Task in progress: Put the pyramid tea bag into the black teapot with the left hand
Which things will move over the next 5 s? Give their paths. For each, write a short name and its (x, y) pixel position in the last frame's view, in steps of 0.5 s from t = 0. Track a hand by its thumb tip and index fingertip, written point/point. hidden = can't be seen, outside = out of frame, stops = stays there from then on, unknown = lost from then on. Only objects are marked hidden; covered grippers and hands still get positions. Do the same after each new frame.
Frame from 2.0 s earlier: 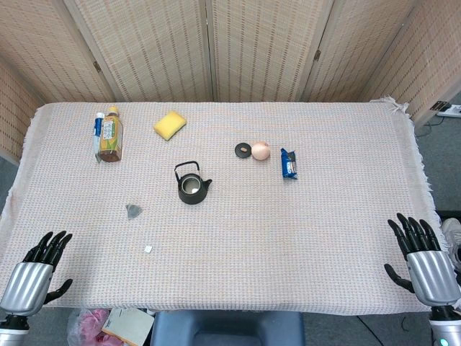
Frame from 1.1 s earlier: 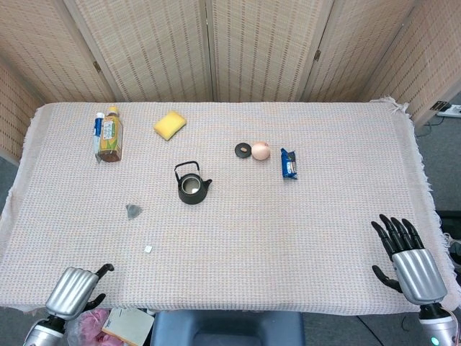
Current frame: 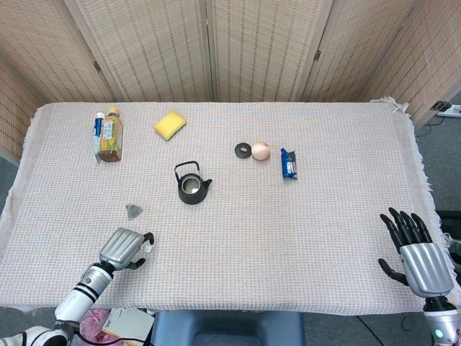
pyramid tea bag: (133, 211) (133, 211) (133, 211) (133, 211) (133, 211) (133, 211) (133, 211) (133, 211) (133, 211) (135, 216) (144, 232)
left robot hand: (144, 259)/(152, 243) (148, 258)/(155, 242) (149, 256)/(154, 241) (149, 256)/(153, 243) (148, 254)/(150, 245) (148, 253)/(148, 246) (143, 254)/(144, 248) (138, 252)/(140, 247) (133, 251)/(135, 247) (129, 250)/(130, 246) (133, 239)/(136, 235)
right robot hand: (380, 259)/(381, 215) (379, 259)/(380, 214) (377, 258)/(378, 214) (378, 258)/(378, 214) (378, 257)/(378, 213) (376, 257)/(375, 213) (375, 258)/(375, 214) (374, 258)/(373, 214) (373, 260)/(371, 216) (374, 265)/(372, 220) (376, 267)/(375, 223)

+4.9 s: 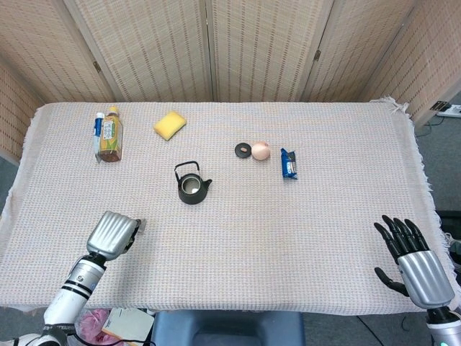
pyramid tea bag: (140, 226) (160, 244) (169, 220) (179, 213) (189, 201) (199, 195) (196, 189) (190, 184) stops
left robot hand: (130, 244)/(133, 239) (146, 222)/(148, 218) (164, 206)/(166, 202) (182, 192)/(184, 187) (195, 180)/(198, 176) (200, 170)/(203, 165) (196, 164)/(199, 159) (192, 170)/(195, 166) (191, 195)/(195, 188) (176, 235)/(192, 205) (163, 244)/(185, 205)
right robot hand: (376, 268)/(375, 223) (378, 265)/(378, 219) (380, 262)/(380, 217) (385, 257)/(389, 212) (393, 253)/(398, 207) (400, 253)/(409, 207) (409, 251)/(421, 205) (410, 250)/(423, 204) (405, 252)/(416, 206) (401, 255)/(411, 209) (399, 256)/(409, 210)

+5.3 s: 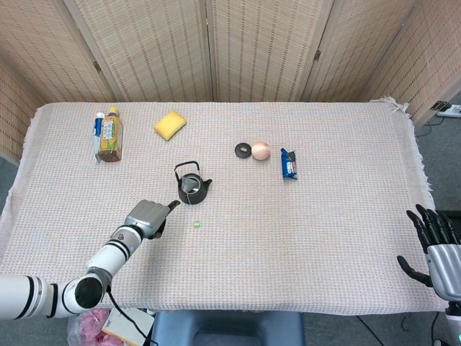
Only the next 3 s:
left robot hand: (158, 235)/(179, 202) (166, 218)/(184, 187) (174, 214)/(190, 185) (174, 213)/(190, 184) (174, 216)/(189, 189) (177, 227)/(195, 195) (154, 238)/(180, 198)
right robot hand: (398, 257)/(407, 211) (396, 254)/(404, 209) (398, 254)/(406, 208) (398, 254)/(406, 208) (398, 253)/(406, 208) (394, 257)/(401, 212) (391, 262)/(396, 217)

